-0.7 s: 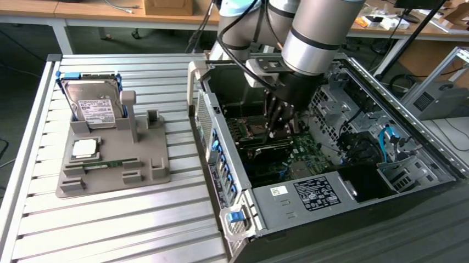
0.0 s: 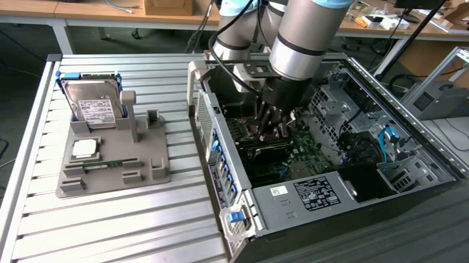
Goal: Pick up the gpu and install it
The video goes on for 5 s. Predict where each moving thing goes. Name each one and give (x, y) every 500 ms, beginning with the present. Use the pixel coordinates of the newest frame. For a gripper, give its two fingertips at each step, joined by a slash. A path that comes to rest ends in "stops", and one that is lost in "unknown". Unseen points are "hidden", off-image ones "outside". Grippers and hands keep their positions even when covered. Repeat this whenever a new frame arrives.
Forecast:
gripper: (258, 144)/(258, 144) (254, 146)/(254, 146) (253, 147)/(253, 148) (252, 149)/(252, 149) (250, 150)/(250, 150) (247, 150)/(247, 151) (246, 151)/(246, 151) (246, 151)/(246, 151) (246, 151)/(246, 151) (246, 151)/(246, 151) (248, 147)/(248, 147)

